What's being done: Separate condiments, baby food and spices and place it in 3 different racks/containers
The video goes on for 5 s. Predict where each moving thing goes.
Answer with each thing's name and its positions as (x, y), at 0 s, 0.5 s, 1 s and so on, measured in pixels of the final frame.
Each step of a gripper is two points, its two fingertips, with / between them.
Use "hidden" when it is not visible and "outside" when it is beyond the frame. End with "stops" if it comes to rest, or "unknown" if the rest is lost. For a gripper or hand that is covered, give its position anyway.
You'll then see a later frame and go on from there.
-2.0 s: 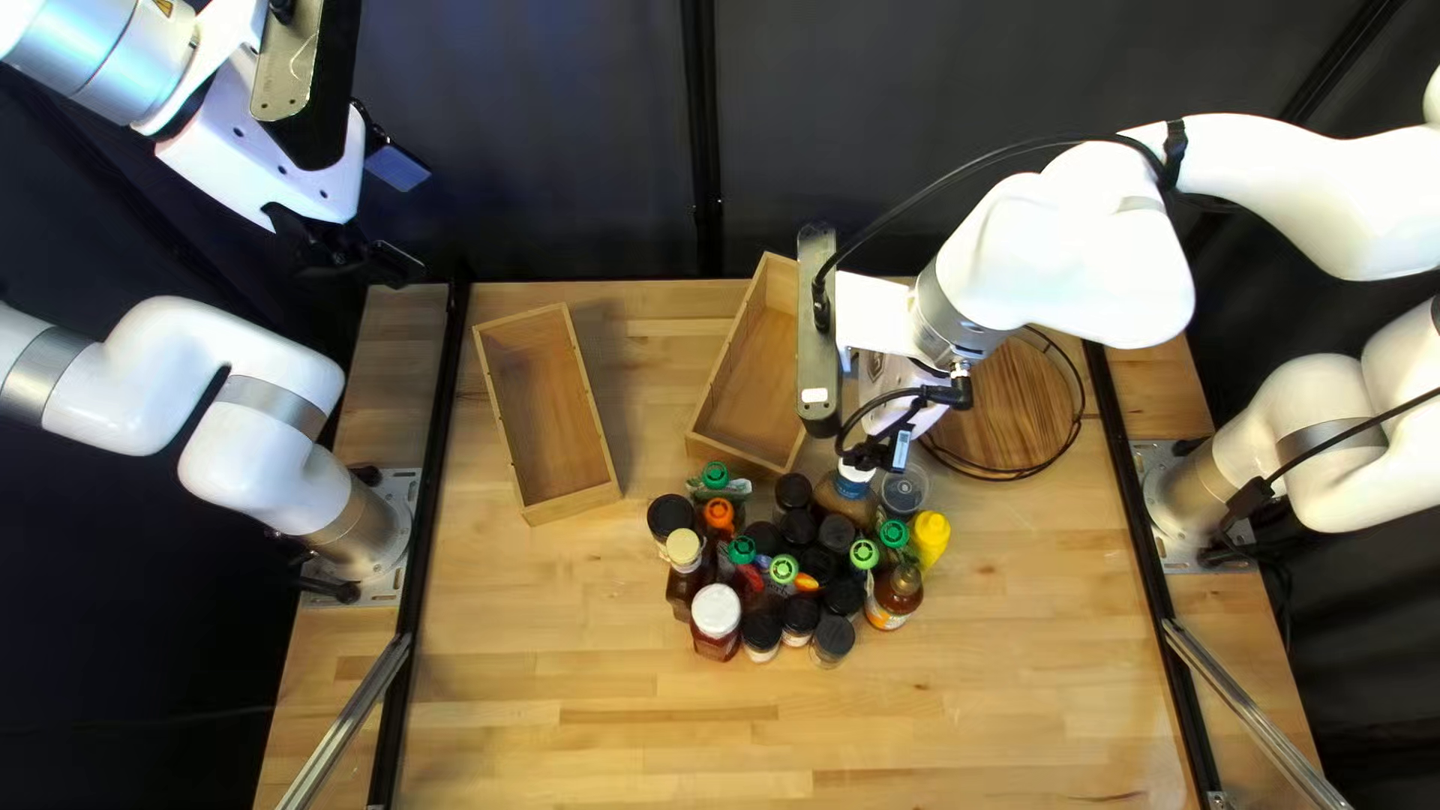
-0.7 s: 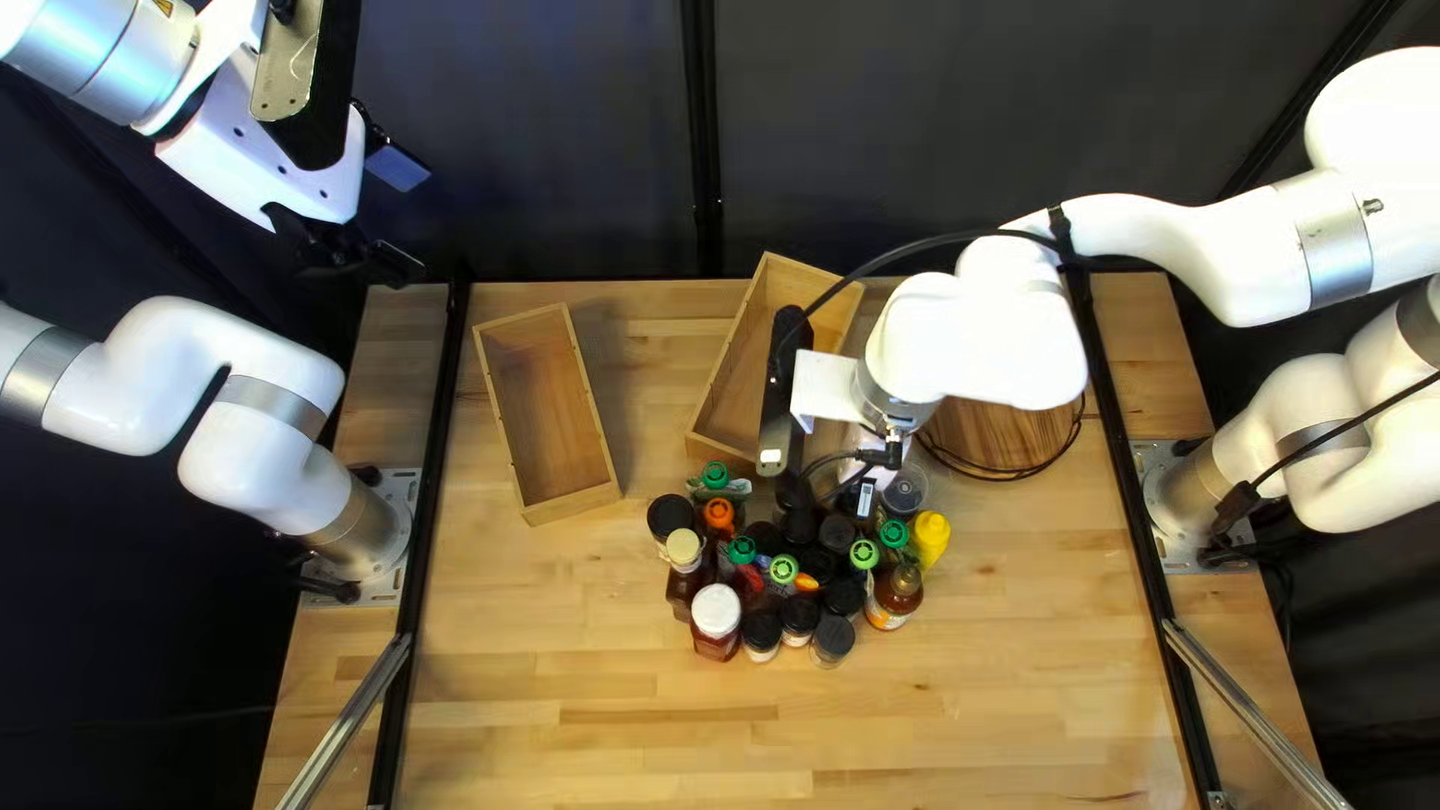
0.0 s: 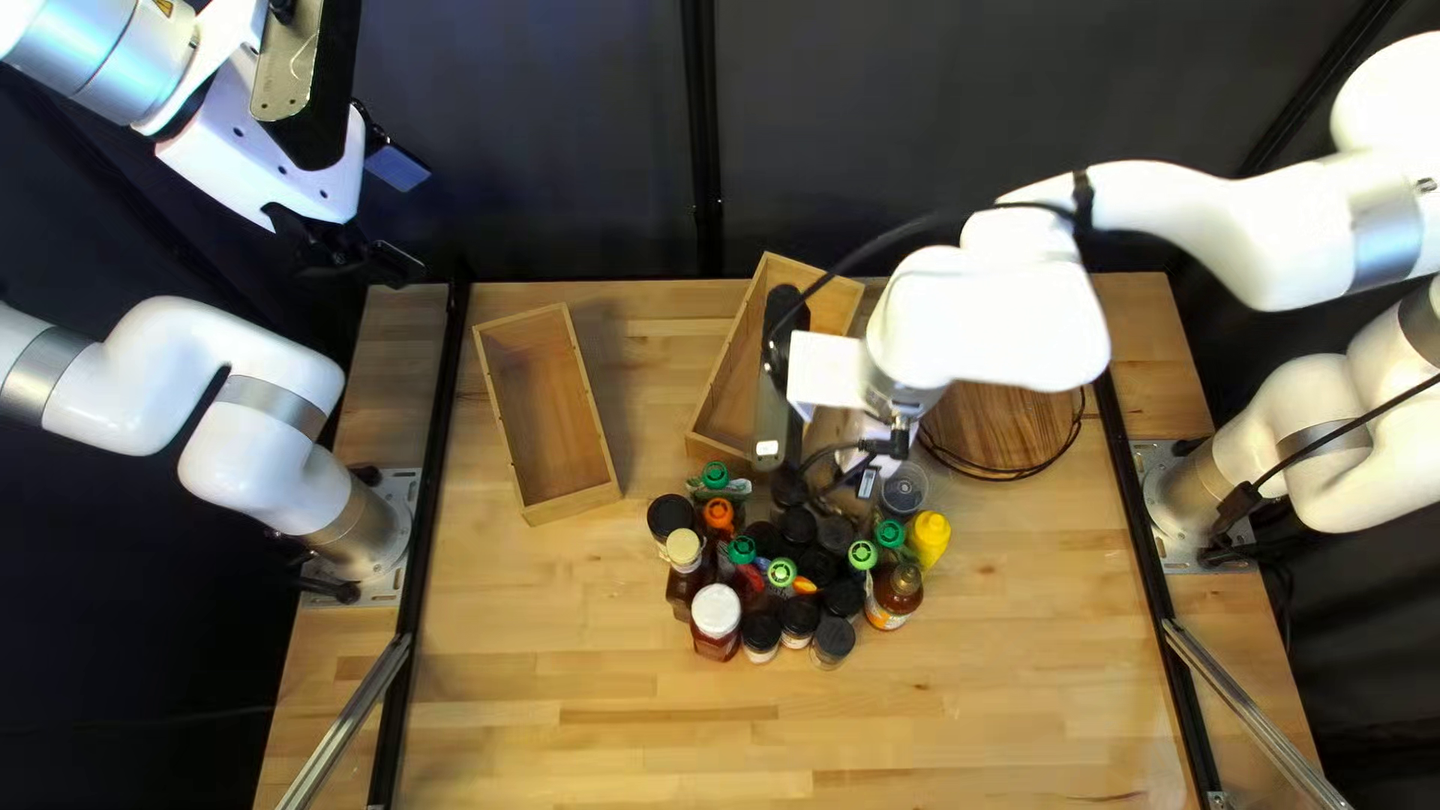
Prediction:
blue-capped glass bottle: (846, 486) (844, 376) (806, 281) (796, 266) (791, 273) stops
right gripper: (848, 497)/(850, 454) (849, 376)/(849, 334) (808, 275)/(806, 236) (803, 270)/(798, 232) (796, 275)/(791, 236) (800, 289)/(792, 239) (805, 327)/(788, 252) (765, 442)/(741, 362) (726, 557)/(694, 473) (704, 581)/(675, 510) (691, 563)/(669, 511)

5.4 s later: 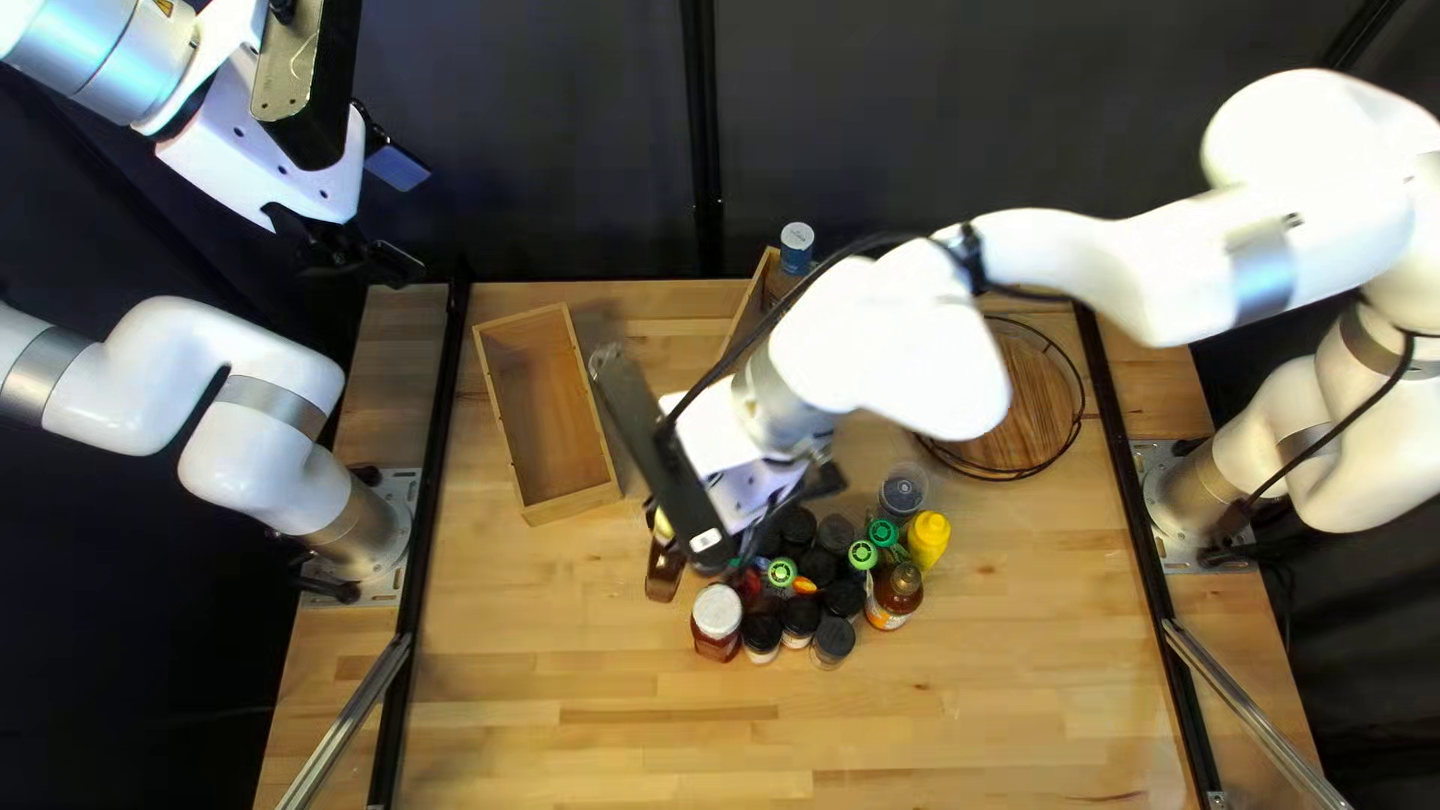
brown bottle with yellow cap: (668, 553) (732, 438) (796, 322) (807, 308) (817, 295) (820, 294) (814, 312) (799, 331) stops
right gripper: (680, 547)/(664, 513) (748, 420)/(732, 387) (817, 292)/(801, 261) (824, 283)/(811, 252) (830, 275)/(821, 243) (834, 274)/(824, 238) (843, 289)/(826, 229) (861, 346)/(840, 266) (922, 501)/(886, 415) (941, 581)/(905, 492) (930, 613)/(906, 520)

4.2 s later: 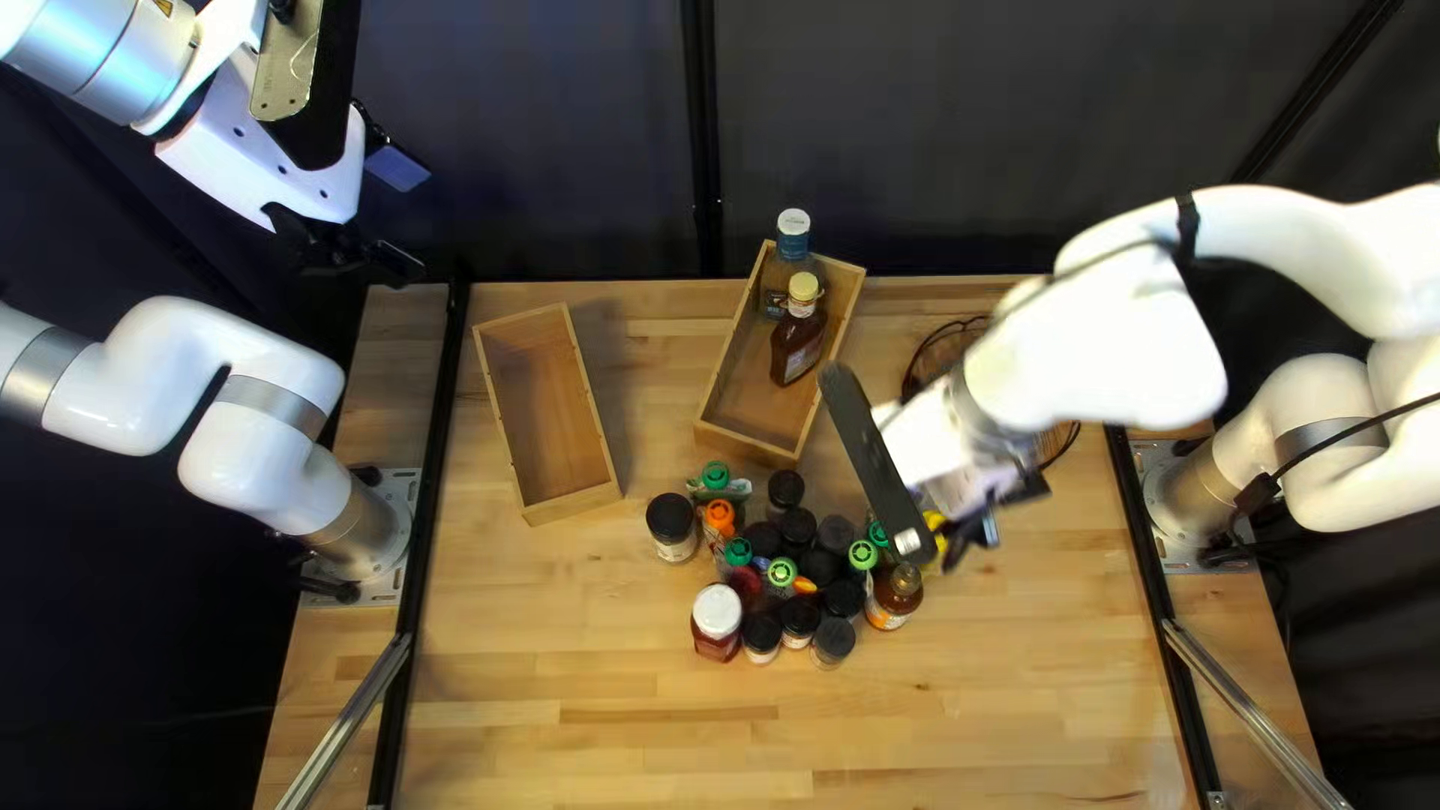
sauce bottle with orange label: (896, 592) (896, 592) (896, 592) (896, 592) (896, 592) (898, 592) (902, 560) (894, 476) (877, 387) (859, 299) (847, 249)
right gripper: (947, 562)/(904, 475) (937, 594)/(905, 503) (926, 626)/(906, 531) (914, 639)/(907, 547) (904, 627)/(907, 559) (907, 616)/(911, 574) (920, 573)/(919, 532) (920, 476)/(915, 437) (898, 380)/(894, 345) (877, 285)/(872, 253) (861, 232)/(857, 202)

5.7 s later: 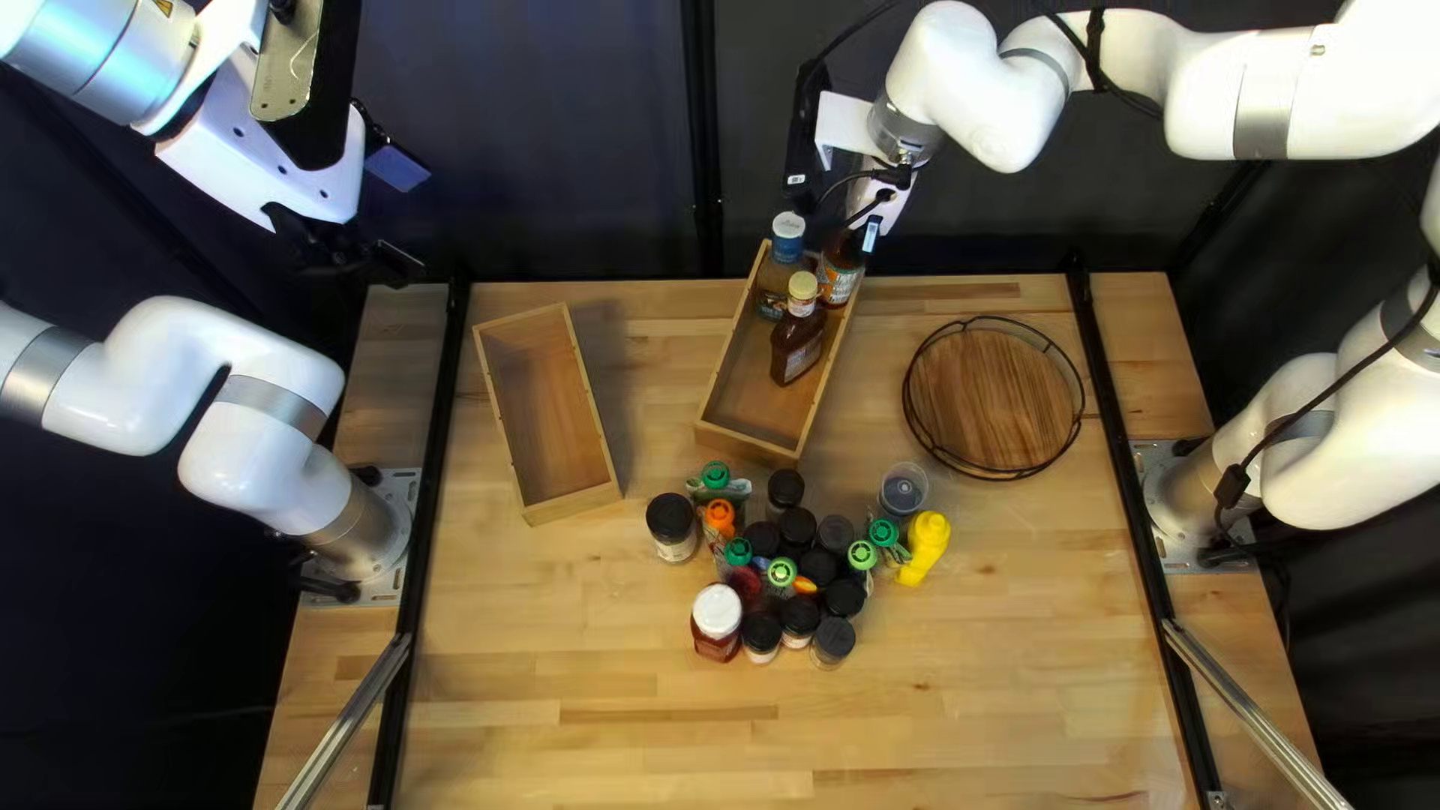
yellow mustard bottle: (922, 547) (922, 547) (922, 547) (922, 547) (922, 547) (922, 547) (926, 548) (957, 531) (952, 430) (856, 330) (747, 279)
right gripper: (850, 250)/(850, 216) (852, 266)/(855, 192) (936, 347)/(916, 266) (975, 511)/(955, 420) (974, 576)/(960, 485) (946, 565)/(939, 481) (940, 562)/(937, 507) (972, 542)/(971, 499) (974, 432)/(976, 390) (874, 325)/(873, 285) (755, 272)/(749, 234)

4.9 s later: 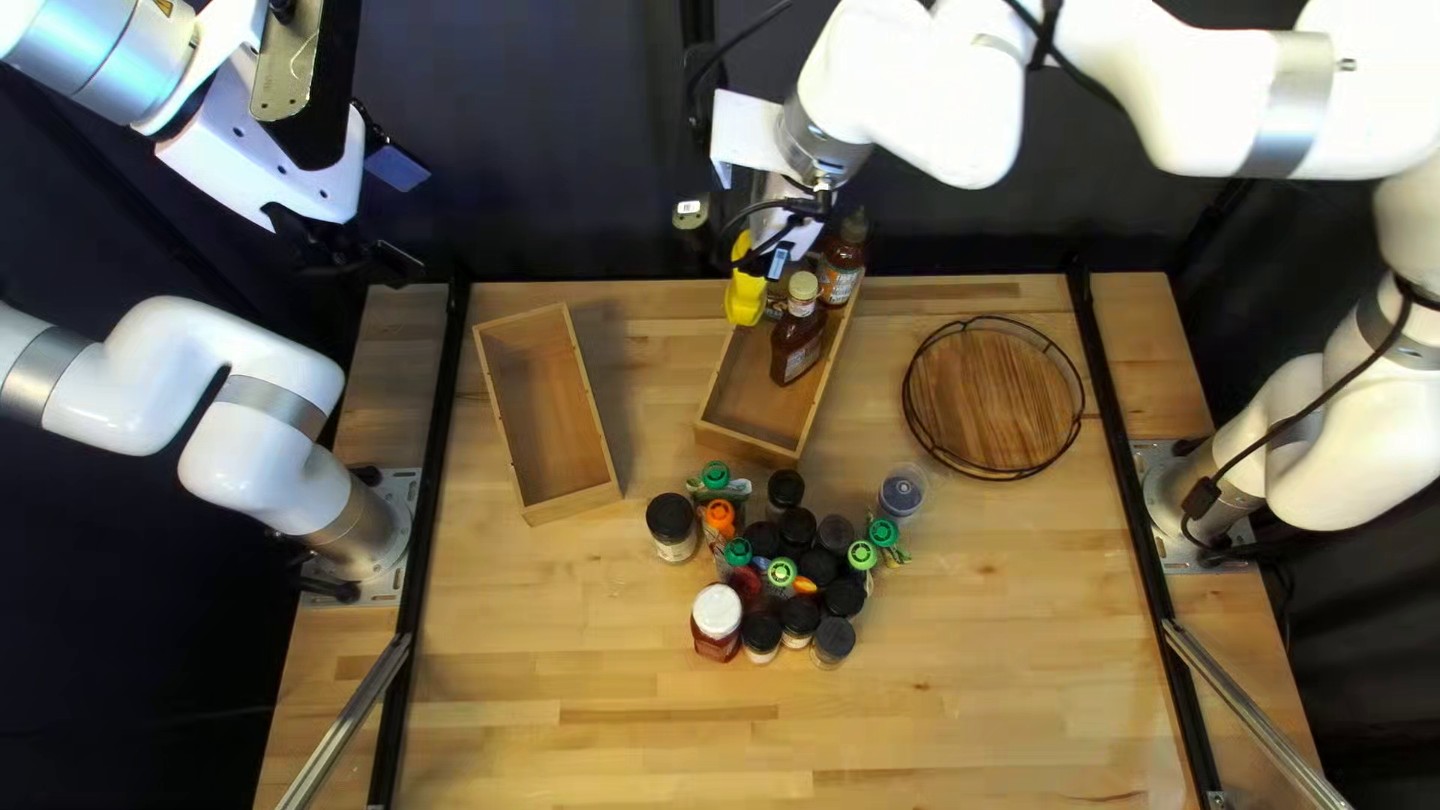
yellow mustard bottle: (747, 279) (754, 278) (761, 286) (761, 309) (754, 345) stops
right gripper: (756, 272)/(749, 234) (754, 274)/(754, 235) (758, 286)/(761, 248) (761, 304)/(764, 260) (764, 320)/(766, 258) (819, 356)/(803, 276) (939, 531)/(894, 450) (939, 538)/(898, 470) (928, 528)/(894, 474) (917, 519)/(889, 479) (934, 498)/(907, 461)

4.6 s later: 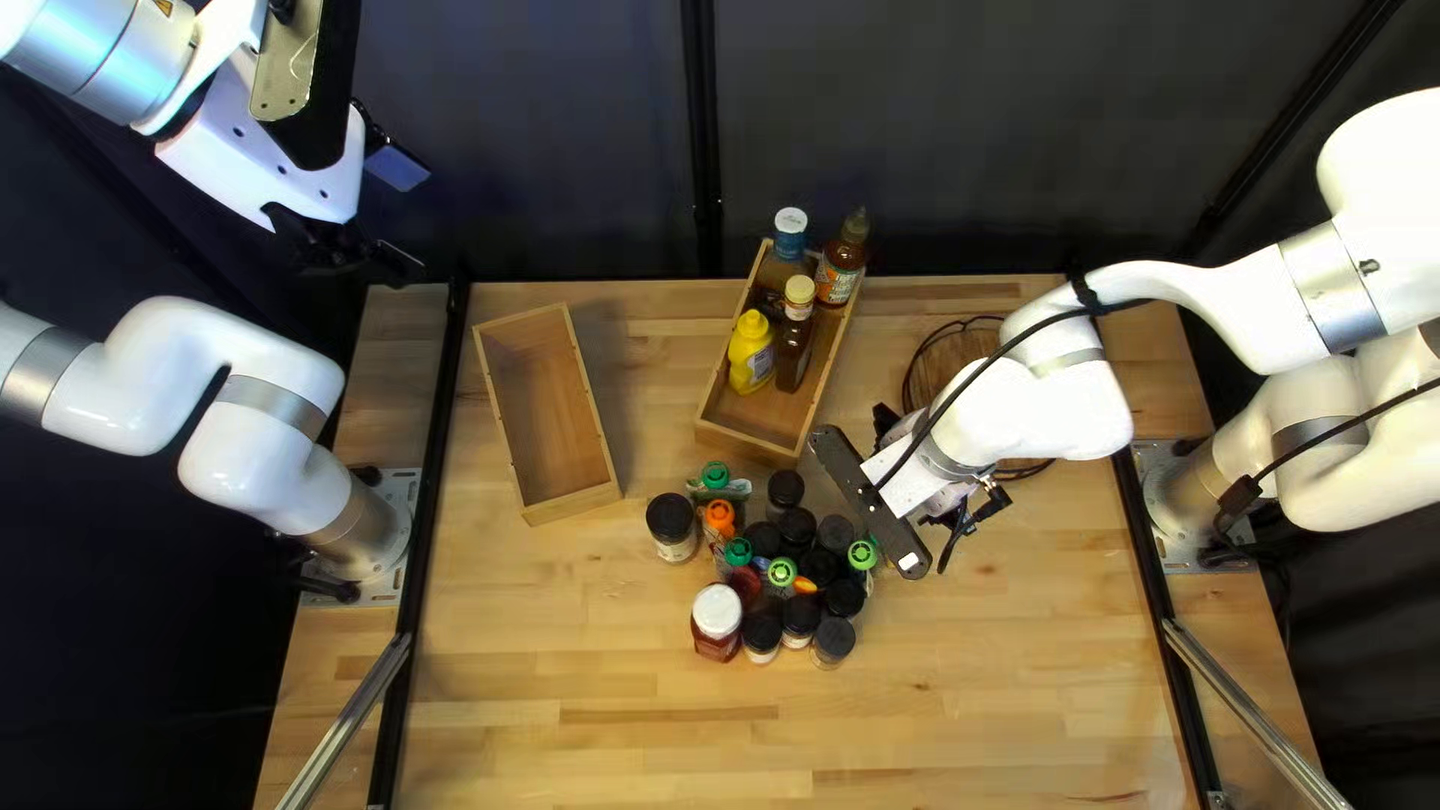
white bottle with grey-blue cap: (898, 500) (913, 483) (881, 451) (838, 417) (796, 382) (785, 380) (768, 396) (754, 405) stops
right gripper: (916, 518)/(889, 479) (936, 495)/(909, 459) (901, 462)/(877, 425) (851, 425)/(832, 388) (802, 389)/(787, 351) (794, 391)/(778, 346) (806, 408)/(783, 341) (846, 455)/(815, 372) (886, 543)/(858, 453) (904, 588)/(884, 495) (914, 592)/(898, 500)

